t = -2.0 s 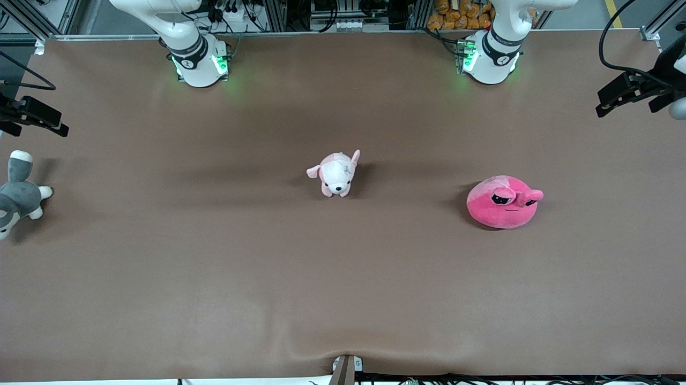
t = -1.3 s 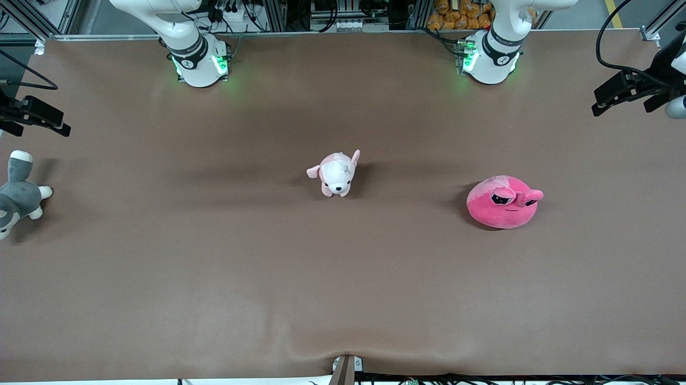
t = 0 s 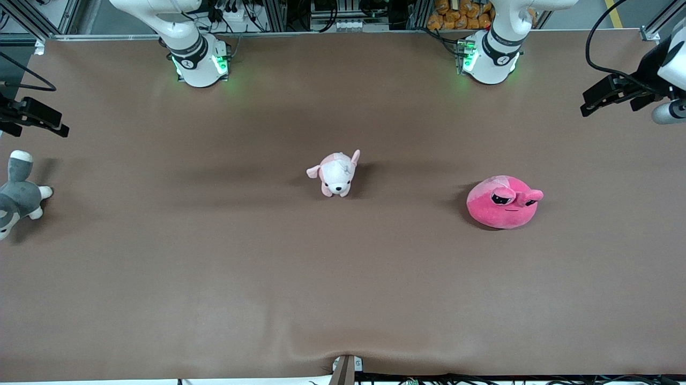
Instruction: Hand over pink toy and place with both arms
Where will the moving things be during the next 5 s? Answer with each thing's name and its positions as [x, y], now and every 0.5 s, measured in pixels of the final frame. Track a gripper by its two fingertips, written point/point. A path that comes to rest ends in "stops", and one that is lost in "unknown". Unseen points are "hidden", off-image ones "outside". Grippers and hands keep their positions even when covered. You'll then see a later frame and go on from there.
robot's left gripper: [586, 115]/[633, 108] [581, 115]/[627, 108] [581, 115]/[628, 108] [579, 117]/[625, 108] [571, 120]/[613, 110] [562, 137]/[598, 120] [576, 154]/[602, 129] [571, 177]/[587, 146] [577, 197]/[583, 163] [571, 206]/[570, 171] [550, 210]/[548, 177]
robot's right gripper: [22, 132]/[66, 132] [18, 132]/[61, 133] [17, 132]/[61, 133] [17, 132]/[60, 133] [19, 135]/[62, 135] [20, 135]/[63, 136] [15, 134]/[59, 135] [15, 134]/[59, 135] [14, 136]/[58, 138] [11, 136]/[55, 138] [5, 136]/[49, 139]

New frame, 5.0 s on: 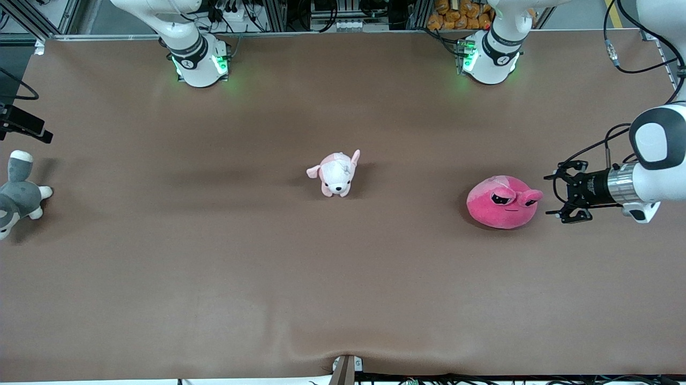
round pink plush toy: [503, 202] [503, 202] [503, 202] [501, 204] [481, 197] [433, 190] [378, 184] [336, 181] [302, 174] [284, 174] [282, 174]
robot's left gripper: [549, 210]/[547, 177] [540, 206]/[538, 180] [532, 202]/[532, 186] [526, 199]/[526, 194] [508, 190]/[508, 186] [457, 169]/[457, 164] [398, 164]/[398, 159] [347, 165]/[346, 160] [310, 154]/[309, 150] [288, 153]/[288, 149] [283, 152]/[282, 147]
robot's right gripper: [6, 136]/[49, 139] [9, 138]/[53, 140] [11, 138]/[55, 140] [13, 140]/[56, 142] [63, 158]/[99, 158] [119, 158]/[154, 167] [153, 165]/[191, 161] [177, 174]/[214, 153] [220, 175]/[252, 142] [251, 160]/[276, 123] [243, 161]/[265, 124]

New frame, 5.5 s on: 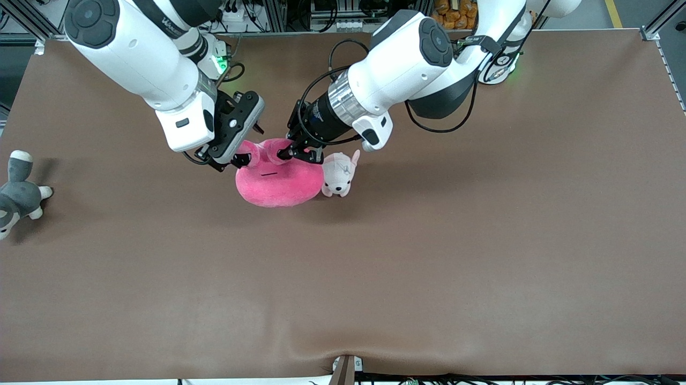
round pink plush toy: [279, 173] [259, 180] [239, 186] [214, 193] [186, 201] [167, 210] [153, 220] [144, 225] stops
robot's left gripper: [282, 151]/[281, 146] [282, 151]/[281, 146] [285, 157]/[282, 142] [352, 181]/[347, 142] [402, 204]/[414, 170] [494, 204]/[518, 175] [567, 165]/[606, 150] [577, 129]/[622, 121] [575, 107]/[621, 101] [569, 110]/[617, 105] [570, 114]/[618, 109]
robot's right gripper: [240, 164]/[260, 131] [249, 155]/[254, 147] [228, 158]/[232, 154] [180, 172]/[184, 168] [150, 183]/[154, 180] [132, 198]/[135, 195] [121, 217]/[124, 213] [114, 216]/[116, 212] [117, 203]/[118, 200] [101, 214]/[111, 196] [77, 226]/[97, 201]

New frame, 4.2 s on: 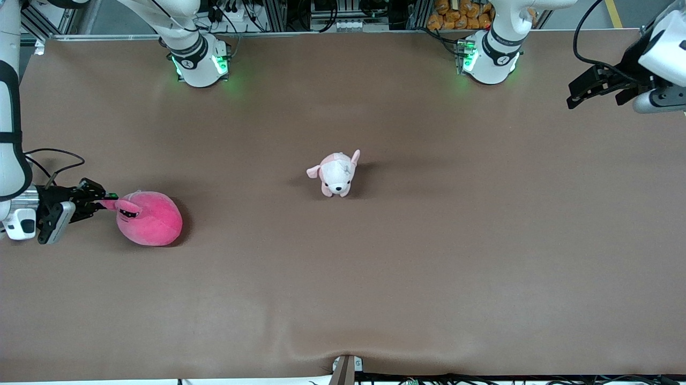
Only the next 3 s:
robot's right gripper: [113, 205]/[117, 197] [84, 222]/[101, 197] [79, 227]/[102, 203] [81, 216]/[114, 197] [56, 177]/[97, 166] [45, 133]/[86, 134] [26, 121]/[67, 125]

